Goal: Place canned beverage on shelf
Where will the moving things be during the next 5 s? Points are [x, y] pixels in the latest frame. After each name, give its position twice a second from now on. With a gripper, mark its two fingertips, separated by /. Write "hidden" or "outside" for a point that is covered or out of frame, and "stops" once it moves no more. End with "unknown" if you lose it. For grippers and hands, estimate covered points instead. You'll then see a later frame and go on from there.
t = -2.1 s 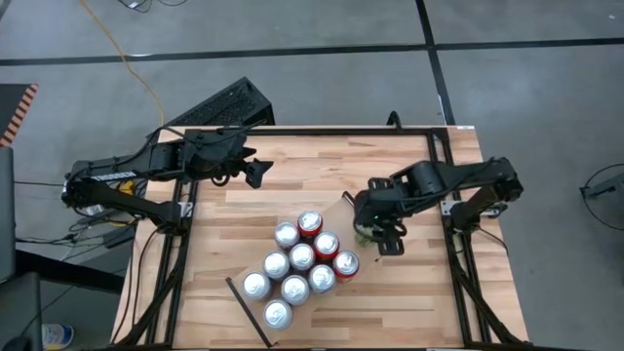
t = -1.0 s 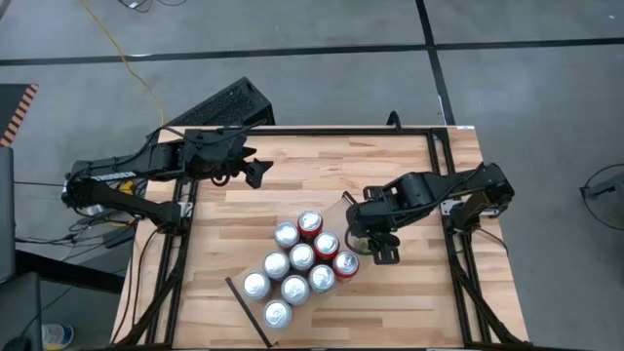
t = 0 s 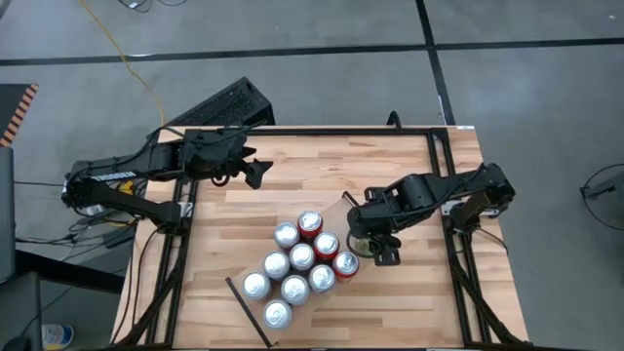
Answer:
robot's left gripper: [259, 149]/[274, 161] [259, 149]/[274, 161] [259, 149]/[274, 161] [259, 149]/[274, 161] [259, 150]/[274, 161] [260, 157]/[274, 167] [272, 140]/[264, 164] [267, 132]/[264, 154] [256, 144]/[253, 166] [237, 164]/[232, 182] [235, 170]/[234, 183]
robot's right gripper: [371, 245]/[368, 224] [372, 247]/[369, 225] [373, 250]/[369, 227] [373, 252]/[369, 226] [368, 245]/[364, 219] [380, 212]/[376, 184] [418, 151]/[418, 120] [501, 154]/[498, 126] [475, 168]/[475, 146] [466, 159]/[470, 141] [431, 181]/[433, 162]

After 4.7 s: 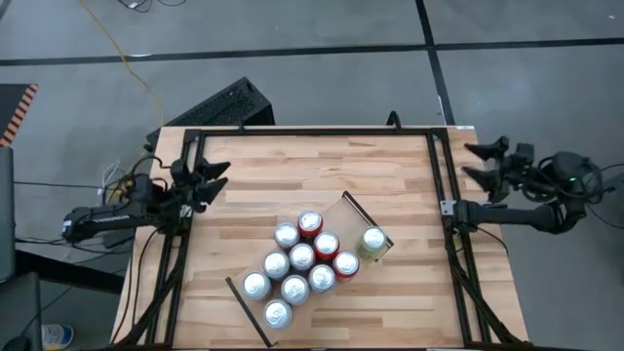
robot's left gripper: [230, 164]/[227, 179] [237, 171]/[235, 184] [238, 174]/[237, 188] [243, 182]/[244, 195] [245, 187]/[247, 199] stops
robot's right gripper: [460, 164]/[463, 145] [412, 194]/[413, 174] [388, 210]/[388, 191] stops

